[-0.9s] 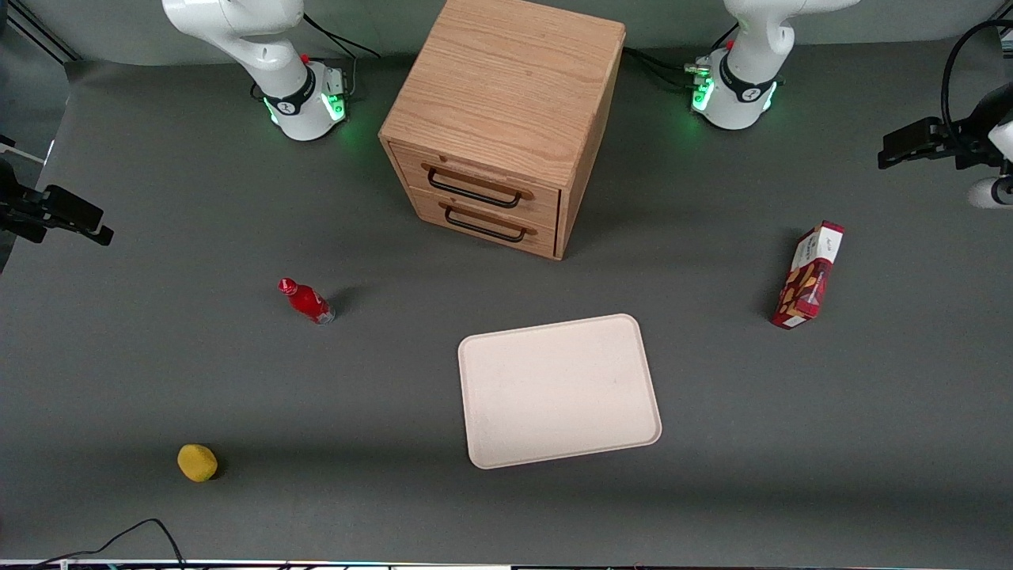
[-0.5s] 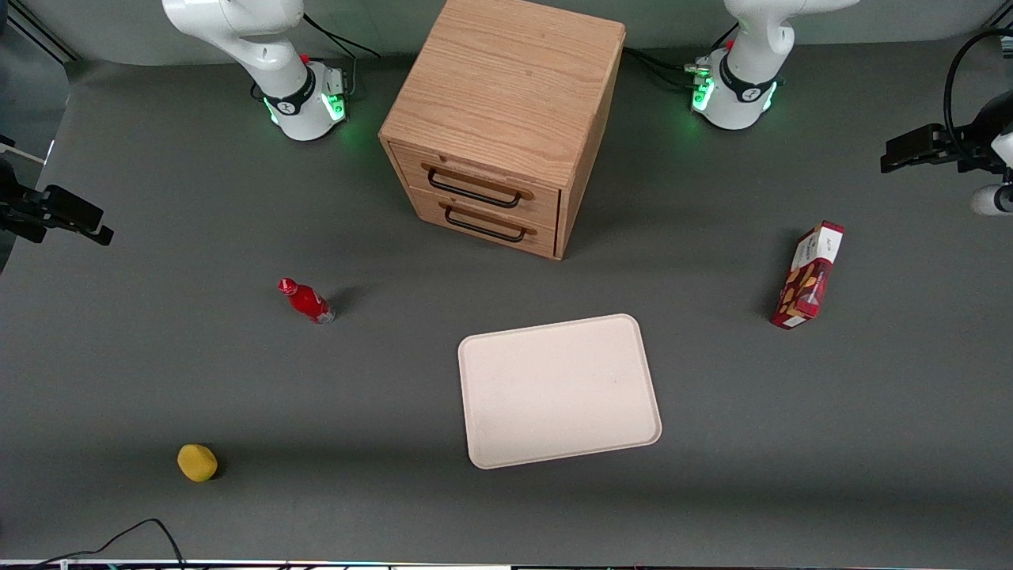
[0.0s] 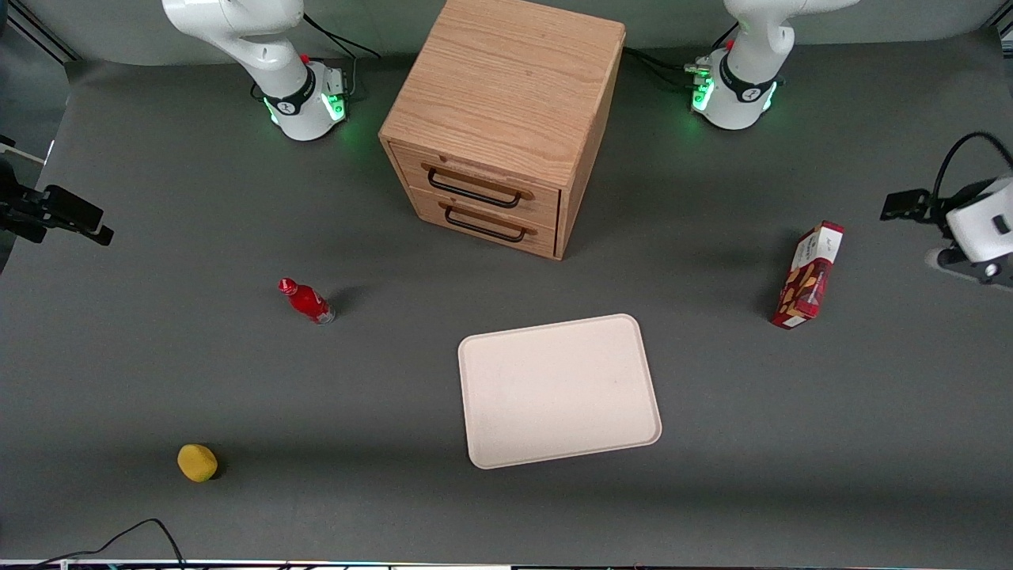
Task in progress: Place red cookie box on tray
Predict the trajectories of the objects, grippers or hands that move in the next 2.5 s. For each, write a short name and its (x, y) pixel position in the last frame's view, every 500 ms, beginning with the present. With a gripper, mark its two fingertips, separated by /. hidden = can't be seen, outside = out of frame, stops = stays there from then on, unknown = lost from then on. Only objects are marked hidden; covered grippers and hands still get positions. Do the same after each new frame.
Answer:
red cookie box: (807, 275) (807, 275) (809, 277) (825, 268) (713, 298) (651, 348)
right gripper: (882, 215)/(888, 198) (805, 255)/(810, 241) (802, 270)/(809, 257) (815, 265)/(822, 249) (694, 295)/(708, 279) (627, 347)/(639, 333)

